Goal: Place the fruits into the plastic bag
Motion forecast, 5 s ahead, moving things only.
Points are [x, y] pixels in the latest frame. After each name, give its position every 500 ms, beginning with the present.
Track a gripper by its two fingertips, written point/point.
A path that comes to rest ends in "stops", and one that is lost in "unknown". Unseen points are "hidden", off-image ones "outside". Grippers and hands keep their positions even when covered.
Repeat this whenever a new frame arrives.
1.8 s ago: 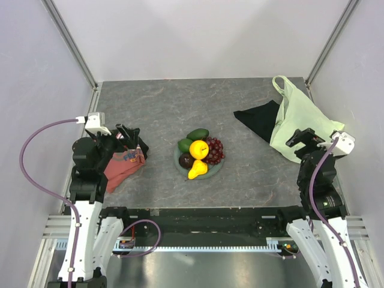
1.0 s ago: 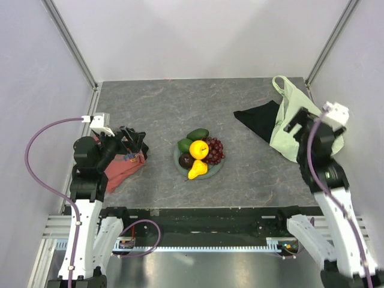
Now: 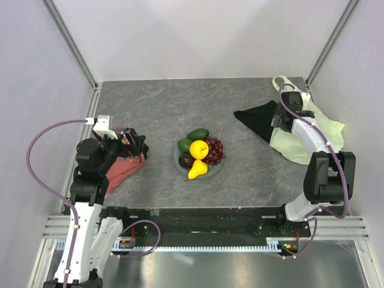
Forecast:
light green plastic bag: [302, 122] [301, 124] [272, 117] [225, 139] [215, 149] [214, 147] [216, 144] [208, 142] [190, 131] [164, 131] [153, 130]
robot's left gripper: [124, 134]/[144, 135] [123, 134]/[143, 135] [140, 130]/[157, 133] [144, 118]/[160, 127] [142, 121]/[158, 133] [137, 123]/[155, 138] [151, 131]/[164, 149] [167, 145]/[167, 145] [152, 129]/[152, 129] [142, 136]/[142, 136] [145, 139]/[145, 139]
robot's right gripper: [280, 126]/[300, 132] [295, 126]/[295, 126] [270, 113]/[270, 113] [240, 134]/[240, 134] [236, 141]/[236, 141] [236, 137]/[236, 137] [236, 131]/[236, 131] [234, 128]/[234, 128] [209, 104]/[209, 104] [194, 122]/[210, 114] [165, 144]/[176, 135]

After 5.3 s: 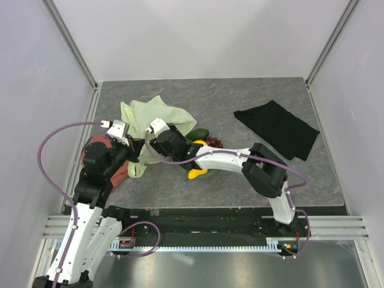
light green plastic bag: [154, 130] [153, 131] [153, 131] [159, 127] [171, 125] [172, 133] [173, 135] [172, 133] [171, 130] [169, 121] [169, 125]
robot's left gripper: [145, 139]/[145, 139] [144, 140]/[144, 140] [142, 140]/[142, 140] [138, 141]/[138, 141] [139, 142]/[139, 142] [151, 142]/[151, 142] [151, 142]/[151, 142] [149, 141]/[149, 141] [144, 139]/[144, 139] [129, 139]/[129, 139] [127, 133]/[144, 136]
robot's right gripper: [162, 145]/[174, 135] [166, 139]/[178, 129] [177, 137]/[180, 134] [181, 129]/[181, 129] [201, 116]/[201, 116] [189, 120]/[200, 114] [188, 132]/[199, 124] [190, 135]/[205, 126] [196, 134]/[203, 131] [208, 108]/[208, 108] [194, 105]/[194, 105]

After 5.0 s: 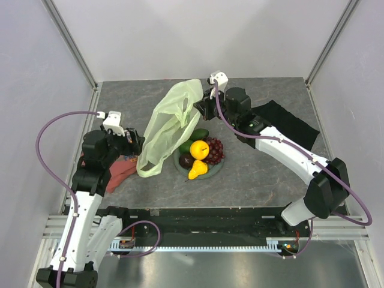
light green plastic bag: [170, 125] [166, 125] [166, 122] [167, 121] [168, 121] [167, 121] [157, 118] [151, 120] [152, 120] [154, 121] [155, 122]
robot's left gripper: [126, 134]/[144, 137] [131, 118]/[151, 127] [142, 118]/[160, 131] [160, 108]/[175, 113] [172, 110]/[179, 112] [175, 105]/[175, 105] [145, 93]/[145, 93] [146, 98]/[146, 98] [144, 106]/[154, 106] [145, 115]/[160, 122] [149, 121]/[163, 124]
robot's right gripper: [194, 104]/[194, 104] [185, 105]/[185, 105] [182, 95]/[182, 95] [181, 96]/[181, 96] [181, 97]/[181, 97] [184, 98]/[184, 98] [183, 99]/[198, 94] [160, 131]/[176, 121] [158, 107]/[162, 105] [163, 100]/[163, 100] [162, 100]/[162, 100]

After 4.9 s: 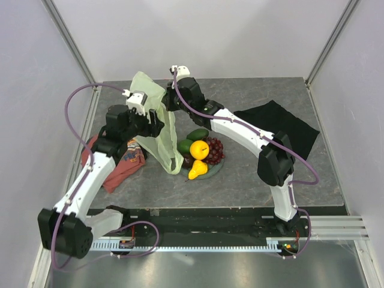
light green plastic bag: [155, 122] [155, 123] [155, 122] [150, 122] [150, 122] [150, 122] [150, 122] [150, 122] [149, 122] [150, 120] [149, 118]
round yellow-orange fruit: [199, 149] [199, 149] [199, 149] [199, 149] [199, 149] [199, 150] [199, 150] [187, 140] [152, 130] [156, 122] [160, 118]
robot's left gripper: [149, 120]/[163, 123] [156, 123]/[161, 123] [151, 107]/[151, 107] [144, 115]/[144, 115] [144, 115]/[144, 115] [145, 115]/[145, 115] [144, 115]/[144, 115] [145, 115]/[145, 115] [144, 115]/[144, 115] [141, 114]/[141, 114] [146, 113]/[146, 113]
robot's right gripper: [163, 100]/[163, 100] [162, 101]/[162, 101] [161, 101]/[173, 98] [192, 127]/[210, 122] [196, 151]/[214, 144] [192, 152]/[209, 146] [193, 154]/[208, 149] [191, 148]/[206, 141] [146, 138]/[160, 128] [148, 127]/[162, 120] [155, 113]/[170, 111]

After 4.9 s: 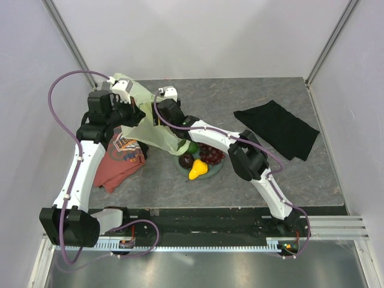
dark purple plum: [187, 161] [187, 161] [187, 161] [187, 161] [187, 161] [187, 161] [186, 161] [185, 161] [185, 160] [181, 158] [173, 149]
robot's right gripper: [155, 116]/[170, 113] [153, 117]/[170, 115] [153, 124]/[170, 120] [164, 127]/[182, 119] [191, 146]/[206, 140] [183, 161]/[199, 152] [180, 162]/[195, 154] [181, 162]/[192, 156] [180, 162]/[192, 156] [178, 162]/[189, 154] [167, 156]/[177, 148]

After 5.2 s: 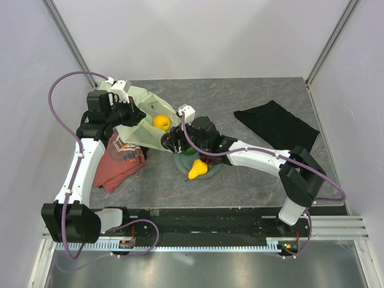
light green plastic bag: [146, 119] [146, 119] [145, 119] [145, 118] [145, 118] [145, 118] [146, 118] [146, 118] [146, 118] [144, 115] [153, 103]
round yellow-orange fruit: [161, 123] hidden hidden [164, 122] [164, 122] [166, 124] [166, 123] [166, 123] [166, 123] [167, 118] [174, 102]
dark purple plum: [169, 141] [154, 125] [152, 120] [153, 115] [154, 112] [157, 112] [157, 112] [157, 112] [157, 112] [157, 110] [166, 109]
robot's left gripper: [145, 114]/[145, 114] [145, 114]/[145, 114] [145, 114]/[145, 114] [145, 115]/[145, 115] [145, 115]/[145, 115] [145, 115]/[145, 115] [145, 115]/[145, 115] [145, 115]/[145, 115] [145, 115]/[145, 115] [147, 115]/[147, 115] [143, 91]/[143, 91]
robot's right gripper: [165, 144]/[175, 137] [149, 126]/[161, 120] [147, 121]/[158, 116] [146, 117]/[158, 113] [144, 117]/[160, 111] [149, 124]/[165, 117] [166, 125]/[183, 119] [177, 137]/[190, 133] [179, 140]/[188, 137] [184, 124]/[184, 124] [185, 71]/[185, 71]

